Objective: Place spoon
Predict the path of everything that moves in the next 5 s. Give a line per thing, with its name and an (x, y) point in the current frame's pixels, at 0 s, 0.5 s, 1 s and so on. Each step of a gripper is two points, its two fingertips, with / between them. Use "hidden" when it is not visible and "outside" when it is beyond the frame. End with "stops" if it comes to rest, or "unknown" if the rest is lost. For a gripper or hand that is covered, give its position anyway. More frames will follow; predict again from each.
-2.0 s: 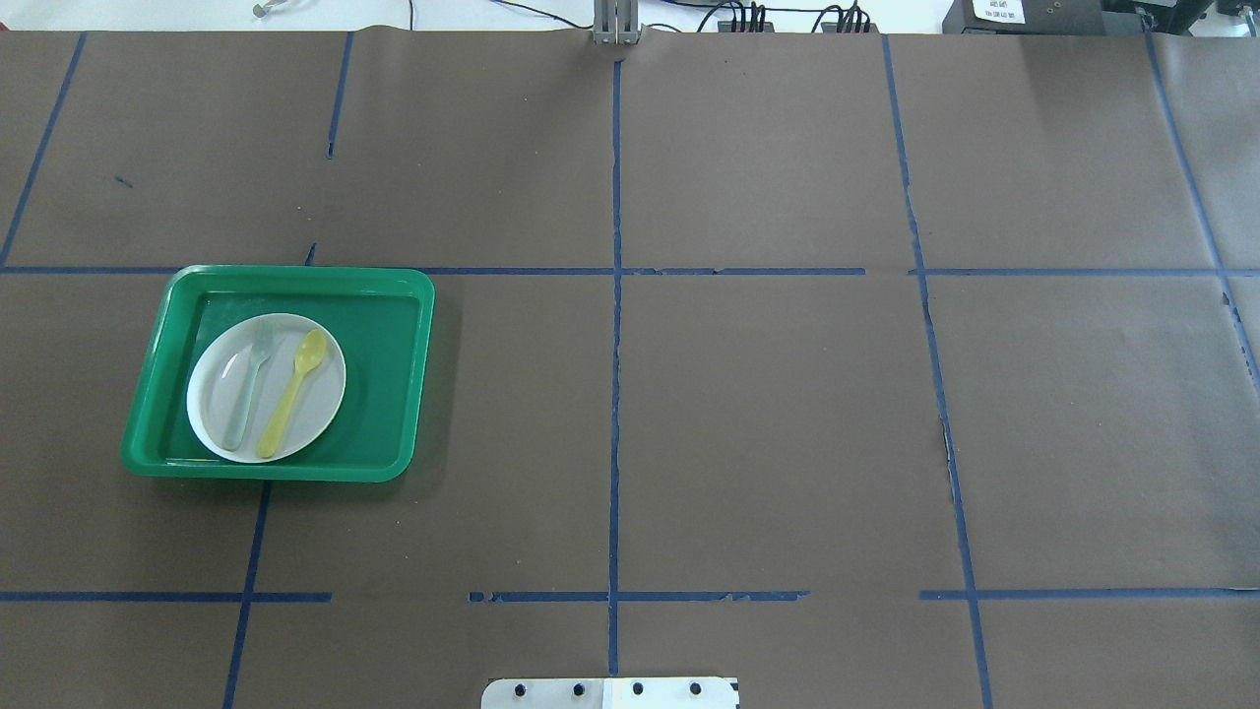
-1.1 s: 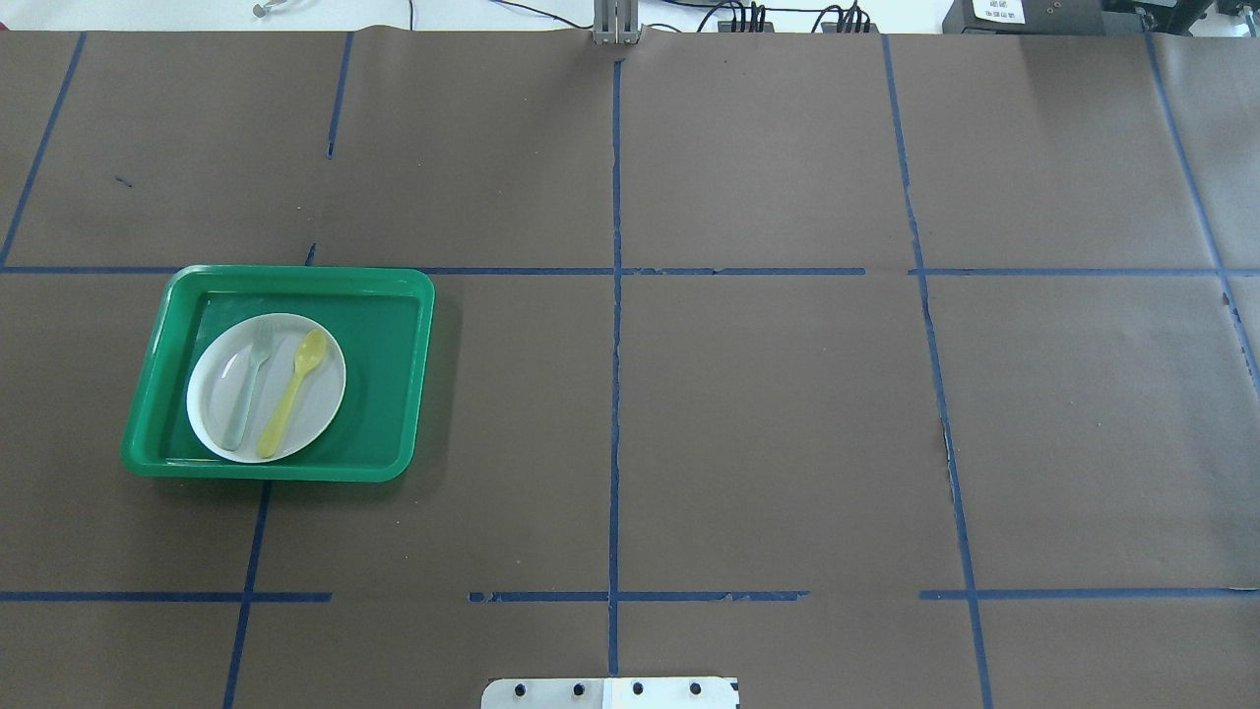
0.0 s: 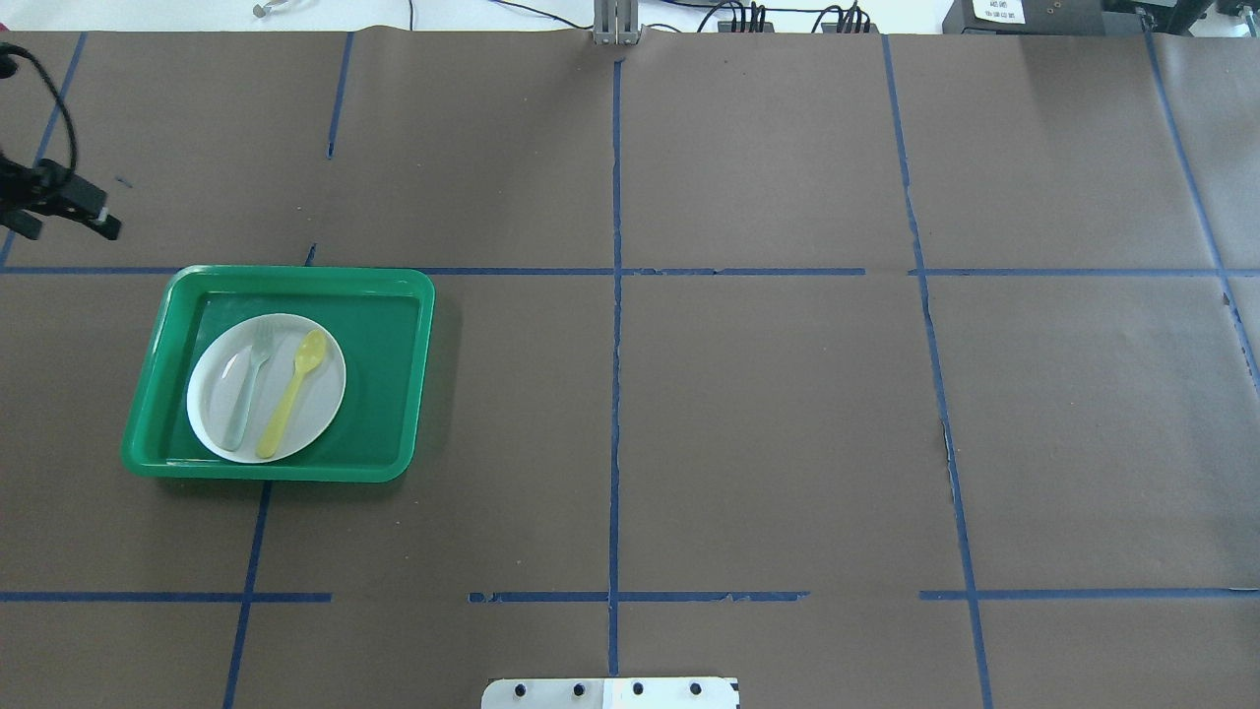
yellow plastic spoon: (293, 390) (293, 390) (293, 390) (293, 390) (293, 390) (293, 390) (293, 390) (293, 390) (312, 380) (356, 379) (375, 380)
robot's left gripper: outside/(68, 232) (204, 285)/(274, 292) (256, 345)/(320, 354) (259, 367)/(316, 378) (262, 378)/(315, 388) (263, 384)/(312, 394) (273, 390)/(308, 397) (288, 393)/(299, 395) (304, 385)/(316, 386) (348, 384)/(360, 383) (368, 384)/(380, 384)

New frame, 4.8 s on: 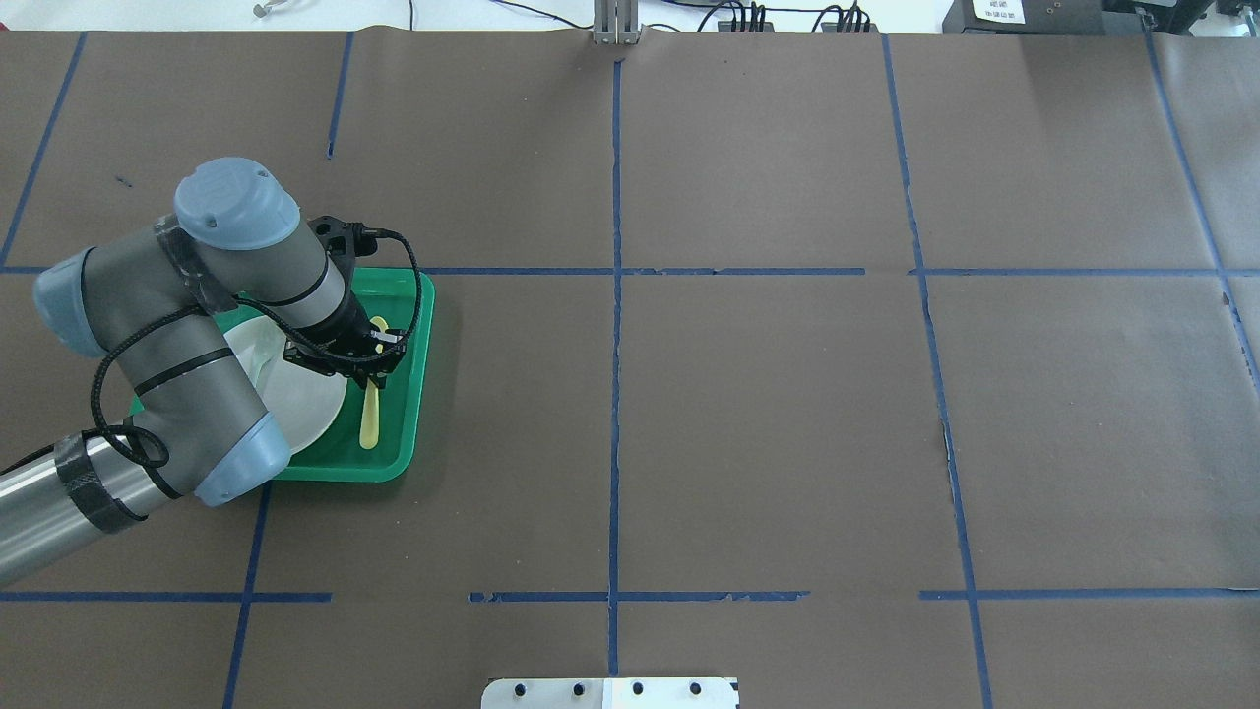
robot's left gripper: (364, 385)/(375, 385) (370, 384)/(381, 384) (363, 384)/(387, 384) (354, 371)/(394, 369) (328, 293)/(399, 276) (189, 187)/(262, 165) outside/(46, 178) outside outside outside outside

